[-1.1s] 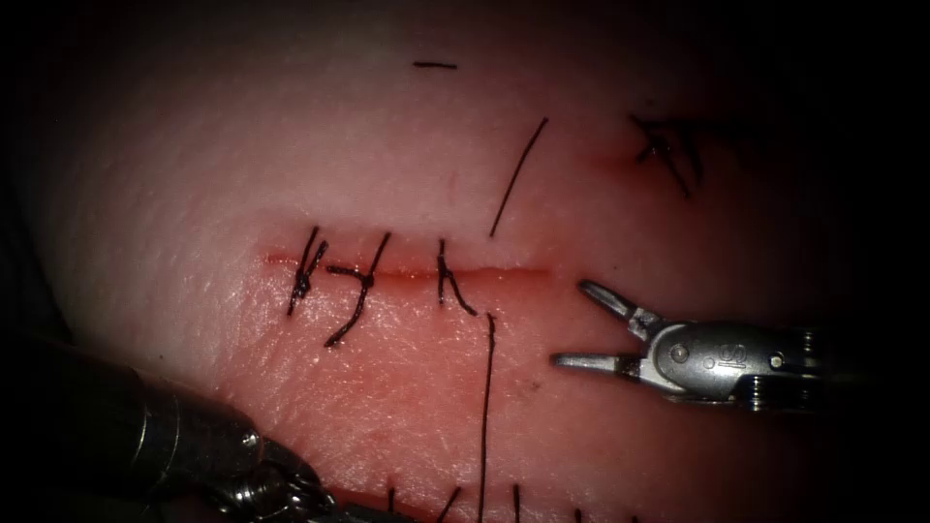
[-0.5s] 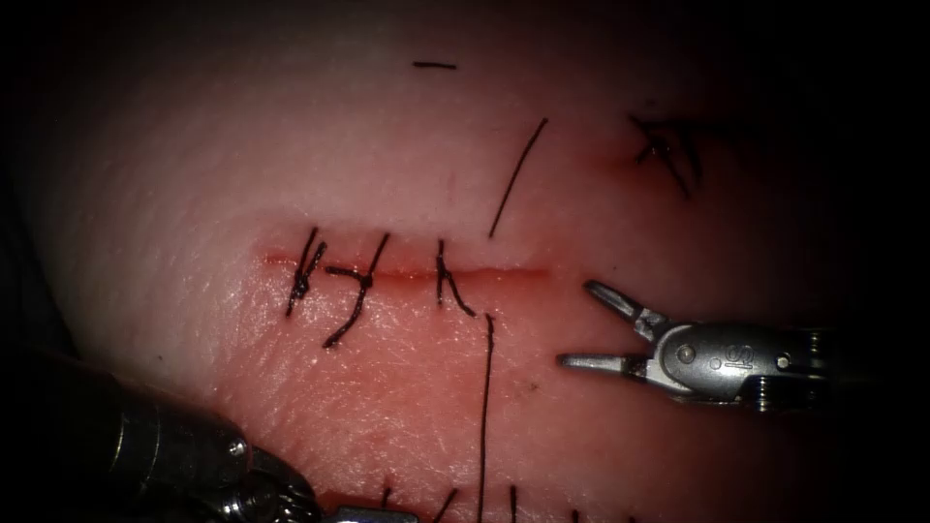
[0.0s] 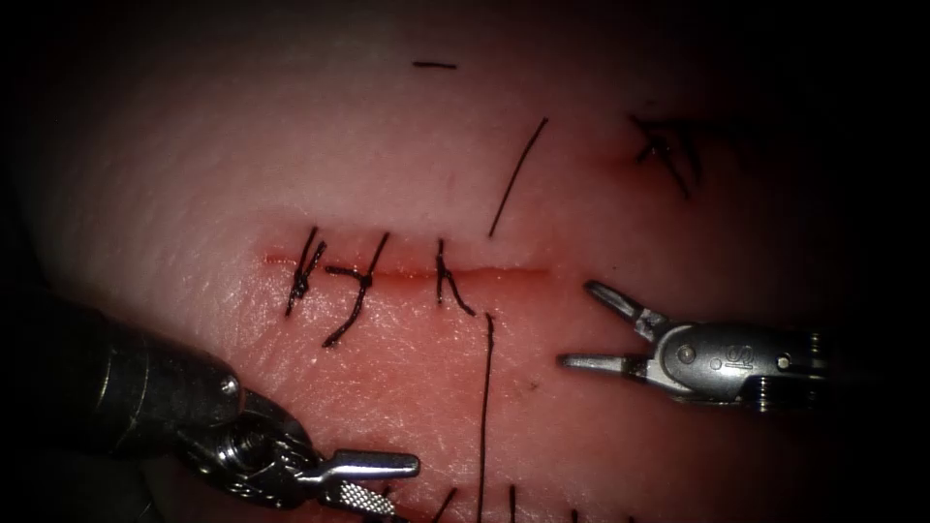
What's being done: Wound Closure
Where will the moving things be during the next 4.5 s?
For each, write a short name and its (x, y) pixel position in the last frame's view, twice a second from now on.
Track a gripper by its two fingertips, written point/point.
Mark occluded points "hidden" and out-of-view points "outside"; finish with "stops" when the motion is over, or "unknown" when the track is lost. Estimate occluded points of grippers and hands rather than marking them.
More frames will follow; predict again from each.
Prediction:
left gripper: (418, 465)/(394, 510) (451, 453)/(428, 491) (483, 445)/(462, 479) (510, 457)/(484, 489) (514, 466)/(494, 493) (511, 459)/(505, 469) (516, 420)/(510, 433) (525, 394)/(517, 410) (527, 383)/(520, 400) (527, 382)/(520, 400)
right gripper: (586, 285)/(558, 360) (586, 285)/(558, 360) (586, 285)/(558, 360) (586, 285)/(558, 360) (586, 285)/(558, 361) (583, 287)/(558, 361) (564, 282)/(552, 359) (519, 276)/(504, 348) (470, 293)/(463, 341) (462, 307)/(461, 324)

